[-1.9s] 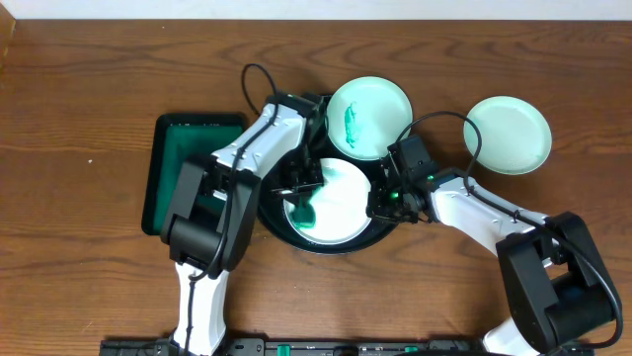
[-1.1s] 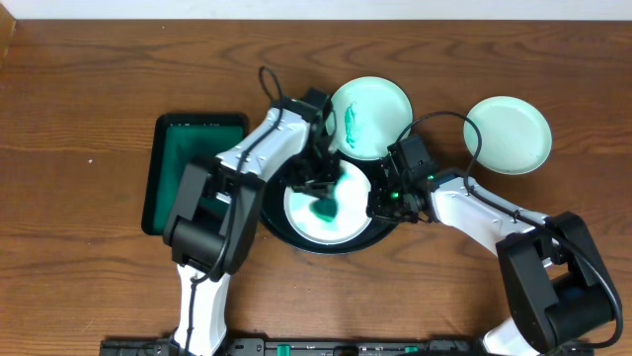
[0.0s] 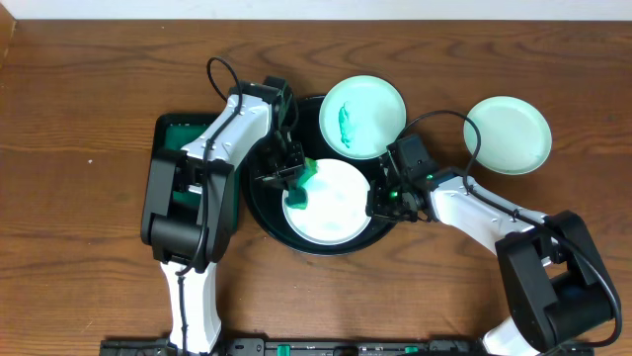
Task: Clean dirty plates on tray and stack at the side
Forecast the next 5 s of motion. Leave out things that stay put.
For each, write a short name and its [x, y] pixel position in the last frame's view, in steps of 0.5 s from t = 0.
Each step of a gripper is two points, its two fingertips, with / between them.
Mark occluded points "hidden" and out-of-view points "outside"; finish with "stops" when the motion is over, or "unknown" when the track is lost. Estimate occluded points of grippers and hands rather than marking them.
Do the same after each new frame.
white plate: [327, 202] [330, 204] [330, 204] [331, 204] [329, 203] [328, 201] [331, 190] [334, 179] [346, 166] [358, 153] [371, 155]
green and yellow sponge: [301, 184] [315, 199] [337, 204] [350, 211] [324, 212] [295, 196] [261, 185] [228, 174] [226, 175] stops
robot's left gripper: [289, 189]/[291, 188] [316, 202]/[318, 203] [351, 205]/[353, 205] [347, 220]/[348, 220] [310, 219]/[312, 219] [291, 194]/[293, 194] [258, 175]/[261, 174] [228, 171]/[230, 171] [217, 170]/[220, 170] stops
robot's right gripper: [370, 210]/[370, 210] [372, 211]/[372, 211] [373, 211]/[373, 211] [373, 211]/[373, 211] [370, 214]/[370, 214] [369, 213]/[369, 213] [370, 204]/[370, 204] [380, 165]/[380, 165] [401, 151]/[401, 151] [403, 131]/[403, 131] [385, 135]/[385, 135]

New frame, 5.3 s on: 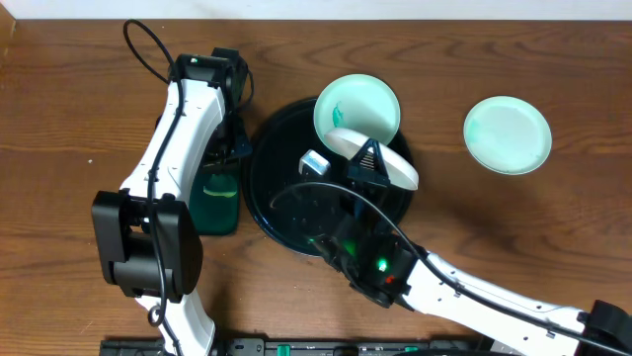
white plate: [372, 159] [374, 155] [366, 155] [368, 154] [368, 158] [334, 162] [394, 151] [474, 143] [522, 158] [512, 146] [508, 133]
robot's right gripper: [373, 143]/[373, 143] [380, 140]/[380, 140] [382, 137]/[382, 137] [361, 145]/[361, 145] [375, 144]/[375, 144] [364, 156]/[364, 156] [398, 147]/[398, 147] [532, 162]/[532, 162] [565, 187]/[565, 187] [543, 169]/[544, 170] [526, 147]/[540, 161]

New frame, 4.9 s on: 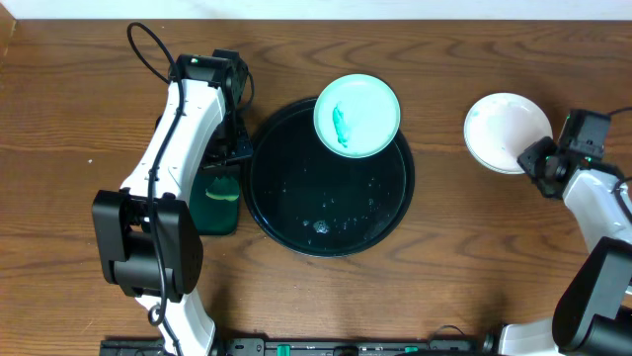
stained mint green plate: [357, 116] [357, 116] [357, 116] [357, 116] [357, 116] [352, 125] [342, 148] [330, 178] [328, 189] [329, 188] [340, 181]
green and yellow sponge: [224, 178] [224, 178] [224, 177] [224, 177] [224, 177] [224, 177] [213, 172] [194, 164] [197, 186] [202, 189] [222, 164]
robot's left gripper: [222, 176]/[224, 175] [222, 176]/[224, 175] [222, 175]/[225, 174] [222, 174]/[225, 174] [222, 174]/[225, 174] [222, 174]/[225, 174] [223, 171]/[226, 170] [198, 158]/[200, 157] [198, 188]/[200, 187] [204, 193]/[206, 192] [222, 166]/[225, 165]
robot's right gripper: [530, 156]/[541, 169] [444, 135]/[472, 141] [393, 147]/[431, 144] [390, 134]/[412, 131] [378, 123]/[399, 119] [390, 123]/[390, 123] [378, 144]/[378, 144] [364, 174]/[364, 174] [367, 173]/[367, 173] [368, 174]/[368, 174] [381, 171]/[381, 171]

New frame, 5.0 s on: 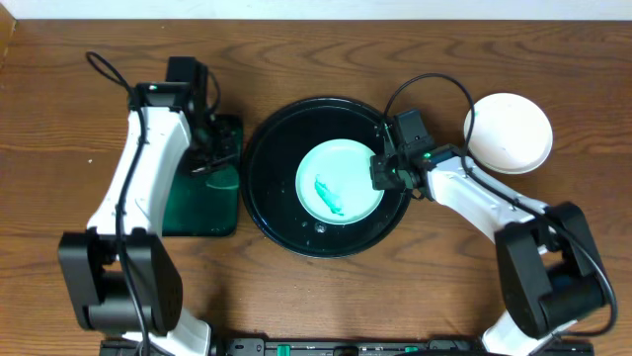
green and yellow sponge: [222, 164] [289, 160] [316, 179] [342, 187] [350, 190] [349, 187] [347, 184] [329, 178] [316, 179] [271, 170] [217, 158]
robot's left gripper: [222, 166]/[225, 165] [291, 164]/[294, 164] [322, 189]/[324, 189] [361, 200]/[363, 199] [337, 194]/[338, 193] [301, 189]/[303, 189] [347, 184]/[349, 184] [333, 186]/[335, 185] [303, 187]/[305, 186] [287, 159]/[289, 159] [210, 158]/[212, 157]

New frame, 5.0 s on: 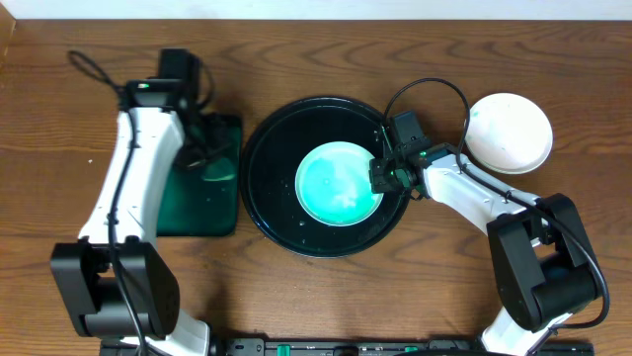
stained mint green plate: [340, 184] [340, 184] [340, 184] [340, 184] [344, 174] [359, 164] [356, 153] [351, 159] [345, 165] stops
green and yellow sponge: [217, 158] [199, 188] stops
robot's left gripper: [210, 158]/[212, 157] [188, 182]/[204, 173] [184, 184]/[214, 167] [161, 154]/[196, 137] [152, 165]/[195, 147] [152, 165]/[195, 147] [152, 165]/[196, 147] [152, 165]/[196, 147] [163, 160]/[183, 152] [183, 186]/[200, 179] [197, 187]/[210, 181]
robot's right gripper: [380, 177]/[380, 177] [380, 177]/[380, 177] [380, 177]/[380, 177] [380, 177]/[380, 177] [382, 161]/[382, 161] [400, 138]/[400, 138] [399, 137]/[399, 137] [396, 163]/[396, 163] [387, 172]/[387, 172] stops

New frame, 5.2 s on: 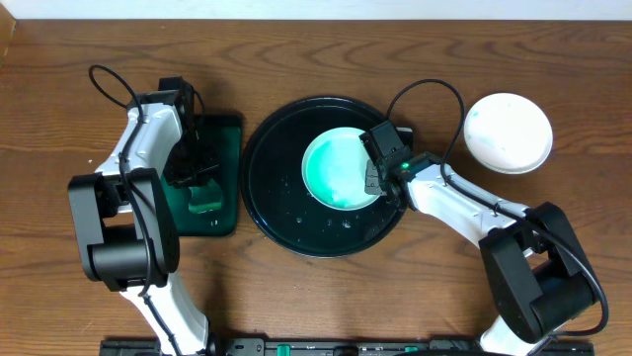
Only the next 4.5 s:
stained mint green plate: [344, 168] [344, 170] [344, 170] [343, 170] [343, 170] [343, 170] [344, 171] [339, 172] [332, 173] [331, 174]
green and yellow sponge: [202, 186] [203, 187] [207, 175] [271, 146] [307, 159] [336, 170] [354, 181] [330, 175] [312, 177] [312, 175]
robot's left gripper: [202, 183]/[205, 182] [204, 184]/[205, 184] [206, 168]/[208, 167] [271, 147]/[273, 147] [322, 163]/[324, 163] [343, 174]/[344, 174] [357, 184]/[359, 183] [296, 175]/[297, 175] [295, 176]/[296, 176] [304, 158]/[310, 157]

